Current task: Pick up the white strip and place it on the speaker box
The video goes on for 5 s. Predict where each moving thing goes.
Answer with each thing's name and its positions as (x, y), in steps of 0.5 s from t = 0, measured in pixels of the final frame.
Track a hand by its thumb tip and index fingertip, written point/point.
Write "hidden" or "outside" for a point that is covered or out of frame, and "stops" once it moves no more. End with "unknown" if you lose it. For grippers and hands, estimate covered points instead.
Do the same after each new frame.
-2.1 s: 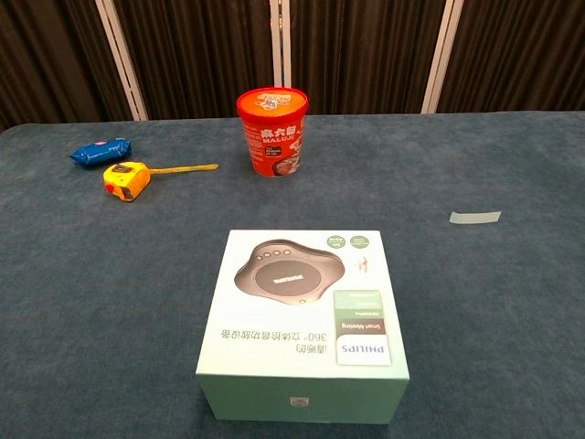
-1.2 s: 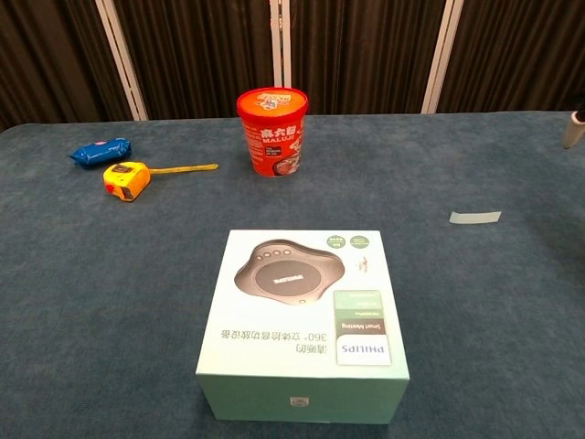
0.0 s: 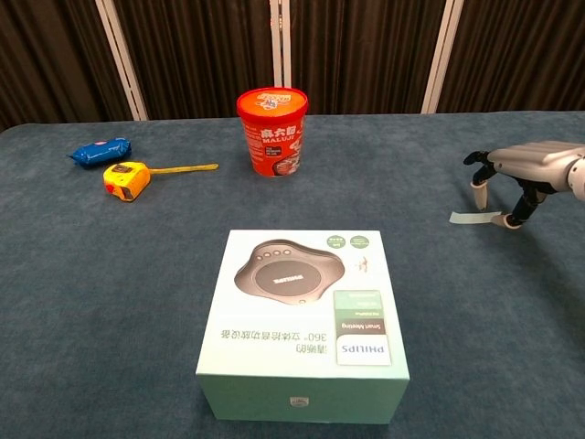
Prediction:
white paper strip: (475, 218) (476, 219) (468, 197) (429, 180) (337, 220) (326, 240) (331, 250) stops
right robot hand: (493, 219)/(482, 209) (486, 221)/(485, 216) (478, 198)/(479, 192) (442, 175)/(440, 170) (347, 210)/(344, 208) (348, 221)/(317, 215) (441, 174)/(343, 124) outside outside outside outside
left robot hand: outside outside outside outside outside outside outside (0, 142)/(41, 89) (172, 127)/(227, 168) (284, 188)/(320, 234) (293, 222)/(324, 265)

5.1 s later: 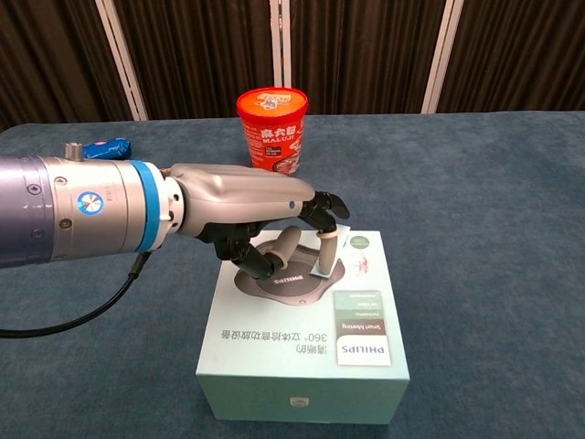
left robot hand: (294, 229)/(324, 272) (294, 232)/(326, 274) (283, 231)/(314, 274) (279, 231)/(311, 274) (277, 227)/(310, 270) (275, 225)/(309, 267) (272, 234)/(303, 278) (282, 237)/(308, 281) (292, 237)/(321, 281) (285, 230)/(315, 273) (271, 211)/(306, 251)

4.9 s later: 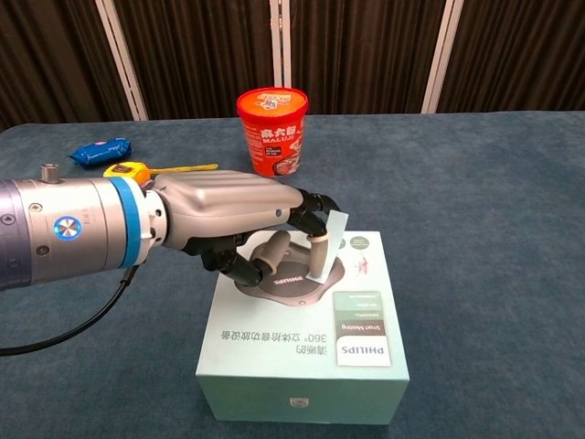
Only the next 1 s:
left robot hand: (284, 233)/(315, 276) (220, 122)/(271, 151) (8, 168)/(45, 48)

